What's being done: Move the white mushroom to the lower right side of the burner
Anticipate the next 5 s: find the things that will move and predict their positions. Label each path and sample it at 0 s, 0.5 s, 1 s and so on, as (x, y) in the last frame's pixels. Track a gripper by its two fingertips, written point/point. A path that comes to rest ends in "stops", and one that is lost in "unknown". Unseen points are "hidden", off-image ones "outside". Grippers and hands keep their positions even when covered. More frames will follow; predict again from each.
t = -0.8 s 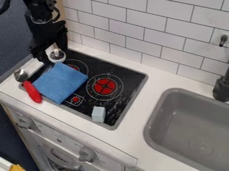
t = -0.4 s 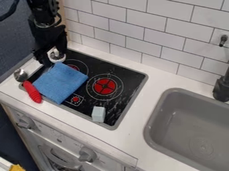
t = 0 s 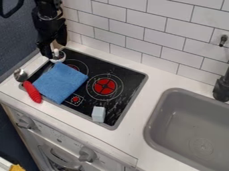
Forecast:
white mushroom: (57, 56) (57, 56) (57, 57) (56, 57) (56, 53) (60, 48) (67, 65) (73, 87) (75, 99) (75, 106) (76, 105)
black robot gripper: (50, 58)/(64, 45) (51, 56)/(64, 44) (53, 58)/(61, 50) (53, 59)/(59, 53) (53, 55)/(59, 49) (57, 49)/(62, 43) (63, 65)/(69, 60) (69, 88)/(77, 81) (70, 100)/(78, 93) (69, 107)/(80, 99) (69, 106)/(83, 92)

